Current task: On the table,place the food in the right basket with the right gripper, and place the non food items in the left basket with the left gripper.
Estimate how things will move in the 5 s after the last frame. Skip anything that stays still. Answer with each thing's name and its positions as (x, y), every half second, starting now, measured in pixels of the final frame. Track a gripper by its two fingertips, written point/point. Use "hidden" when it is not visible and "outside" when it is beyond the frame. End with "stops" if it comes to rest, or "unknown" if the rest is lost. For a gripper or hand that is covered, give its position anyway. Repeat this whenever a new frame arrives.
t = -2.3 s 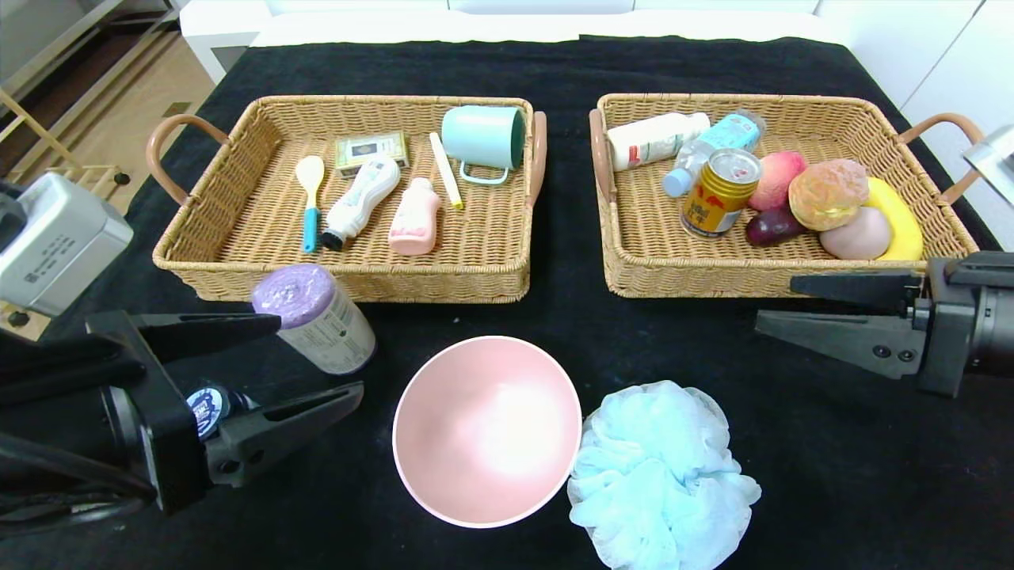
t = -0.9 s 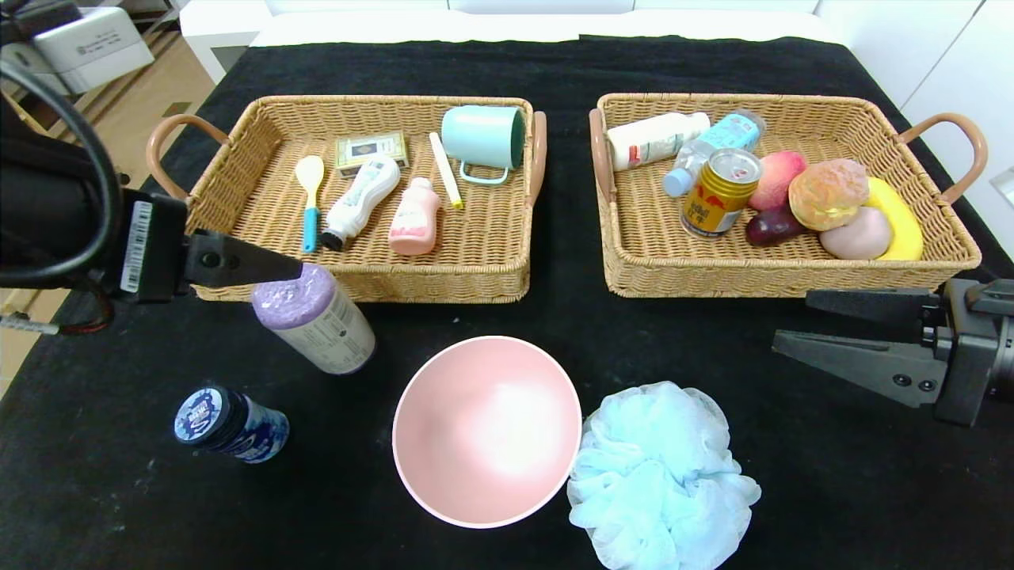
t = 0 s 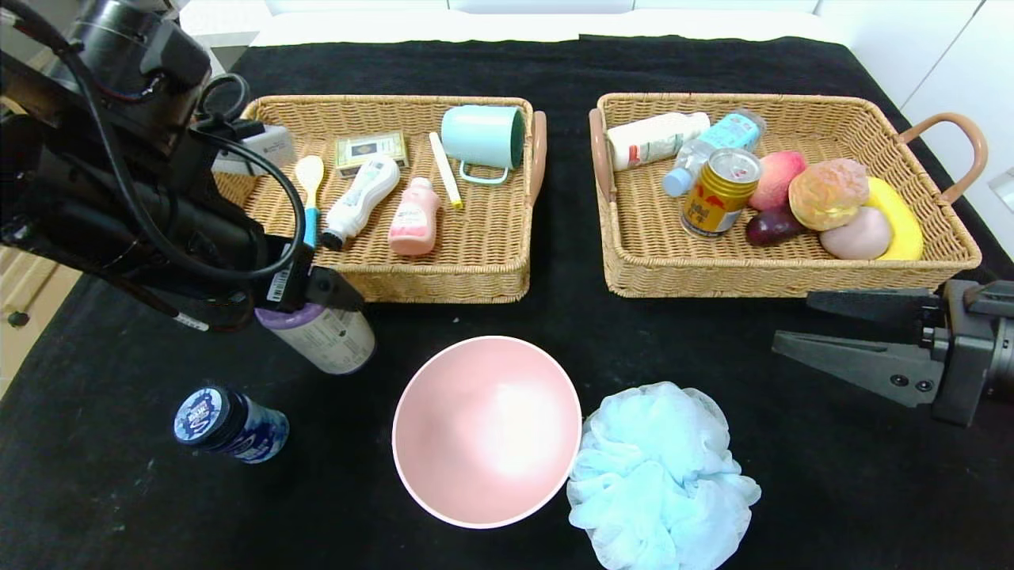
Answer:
white roll with purple ends: (315, 320) (315, 320) (315, 320) (315, 320) (315, 321) (314, 310) (303, 274) (316, 184) (342, 131) (370, 113) (388, 127)
left gripper: (364, 301)/(311, 279) (375, 320)/(322, 292) (370, 323)/(322, 294) (365, 327)/(323, 297) (363, 329)/(323, 299) (359, 313)/(321, 284) (341, 269)/(306, 242) (357, 180)/(326, 155) (382, 132)/(352, 106) (404, 111)/(378, 89) (420, 120)/(392, 95)
right gripper: (773, 342)/(806, 301) (770, 344)/(803, 301) (767, 349)/(800, 304) (763, 353)/(796, 308) (762, 356)/(795, 310) (760, 360)/(793, 313) stops

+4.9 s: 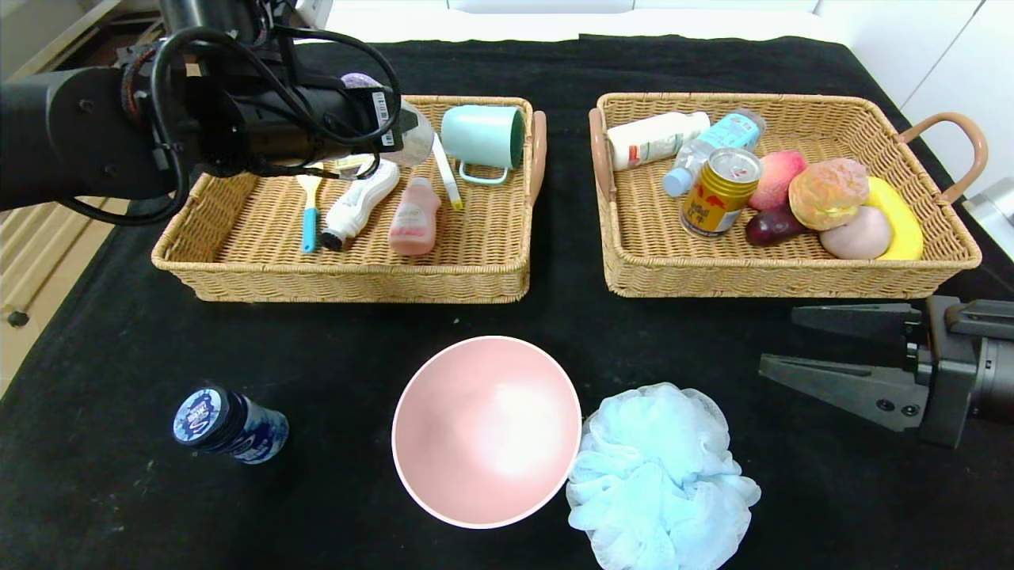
white roll with purple ends: (387, 122) (395, 159) (385, 168) (375, 179) (367, 208) (361, 225) stops
left gripper: (418, 120)/(393, 95) (427, 118)/(384, 94) (421, 126)/(374, 108) (417, 140)/(365, 126) (441, 219)/(380, 206) (459, 300)/(391, 285) (465, 377)/(398, 359) (471, 420)/(406, 401) (479, 422)/(416, 404) (475, 418)/(426, 405) (455, 413)/(435, 407)
right gripper: (759, 366)/(791, 315) (756, 369)/(787, 318) (753, 376)/(784, 322) (751, 382)/(781, 326) (749, 386)/(778, 329) (750, 387)/(778, 330) (755, 386)/(783, 328) stops

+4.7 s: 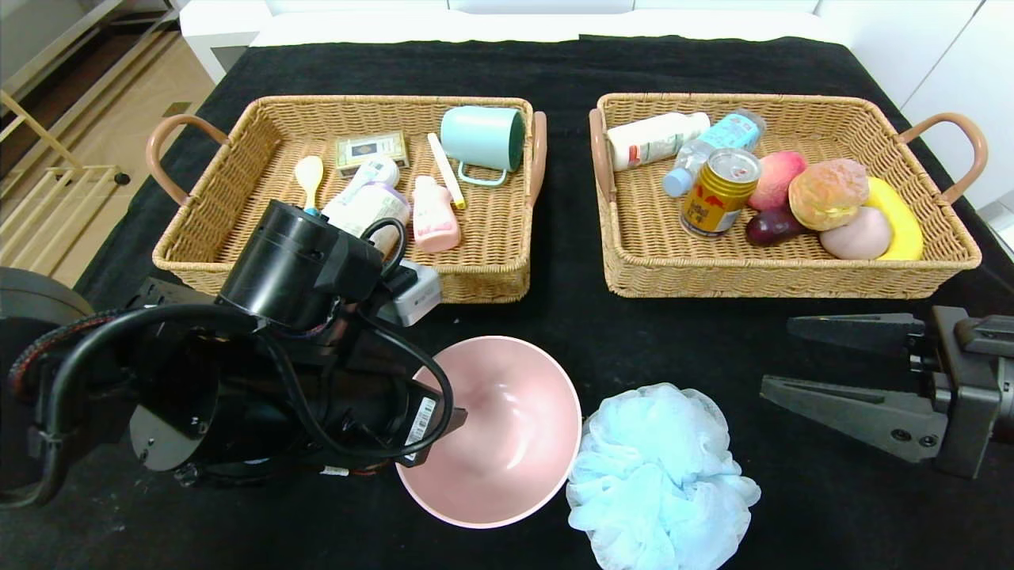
pink bowl: (486, 431) (486, 440) (486, 440) (479, 443) (470, 409) (460, 358) (436, 253) (429, 187) (434, 166) (441, 163) (453, 170)
left gripper: (467, 415)/(431, 405) (445, 412)/(439, 409) (445, 412)/(439, 409) (439, 408)/(433, 405) (428, 373)/(421, 372) (413, 323)/(405, 323) (387, 237)/(379, 237) (379, 182)/(371, 182) (388, 162)/(380, 162) (400, 157)/(392, 157) (415, 159)/(385, 151)

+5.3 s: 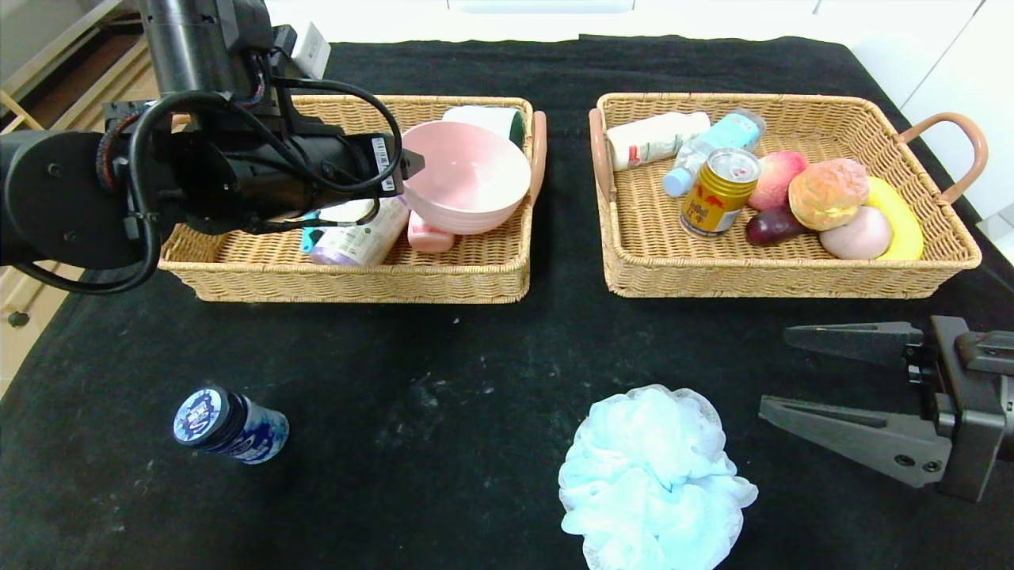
left gripper: (425, 161)/(377, 146) (414, 158)/(361, 148) (447, 212)/(381, 199) (529, 305)/(447, 263) (612, 397)/(513, 328) (674, 467)/(567, 386) (696, 504)/(592, 427) (706, 511)/(607, 436) (704, 515)/(622, 449) (678, 494)/(647, 470) (666, 485)/(656, 477)
right gripper: (759, 407)/(784, 336) (765, 402)/(790, 332) (776, 387)/(803, 319) (795, 365)/(823, 303) (814, 344)/(843, 286) (827, 331)/(857, 275) (834, 327)/(864, 271) (844, 318)/(875, 264) stops

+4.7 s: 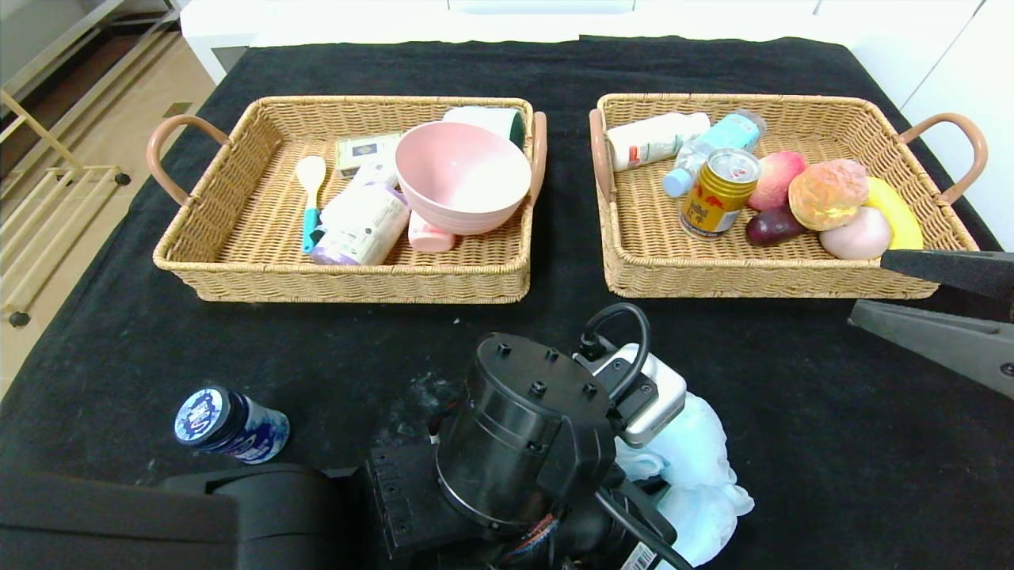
light blue bath pouf: (661, 481) (660, 480) (656, 464) (611, 376) (522, 280) (397, 190) (310, 147) (267, 135) (240, 124) (254, 120) (268, 131)
left gripper: (669, 486)/(656, 477) (665, 483)/(656, 475) (661, 467)/(651, 458) (595, 372)/(585, 363) (502, 278)/(493, 269) (375, 182)/(366, 176) (287, 138)/(280, 132) (247, 127)/(240, 122) (222, 115)/(216, 110) (245, 110)/(232, 104) (273, 119)/(241, 110)
right gripper: (849, 314)/(879, 260) (848, 315)/(879, 261) (848, 320)/(878, 264) (841, 323)/(872, 268) (838, 325)/(869, 271) (833, 330)/(864, 274) (830, 333)/(860, 277) stops

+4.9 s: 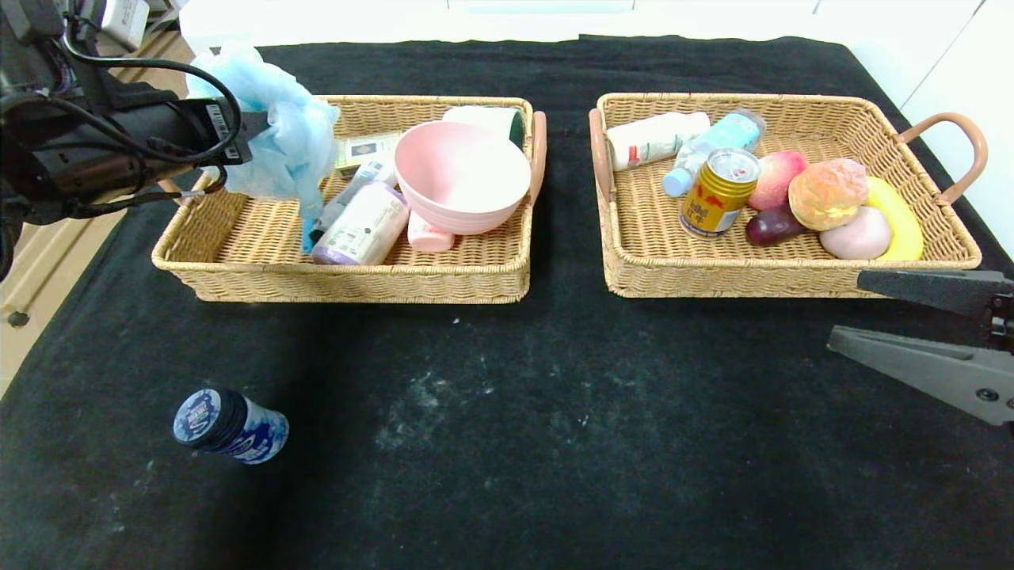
light blue bath pouf: (263, 125) (283, 148) (270, 173) (260, 179) stops
left gripper: (268, 119)/(241, 109) (286, 120)/(241, 110) (290, 121)/(240, 112) (274, 156)/(219, 146) (273, 264)/(214, 250) (274, 351)/(212, 334) (289, 420)/(229, 390) (291, 427)/(237, 397) (290, 424)/(243, 397) (290, 421)/(249, 397) (291, 421)/(251, 397)
right gripper: (827, 339)/(857, 280) (823, 344)/(854, 284) (822, 346)/(851, 286) (821, 352)/(848, 289) (818, 359)/(844, 294) (816, 361)/(841, 296) (815, 365)/(840, 297) (814, 367)/(839, 299) stops

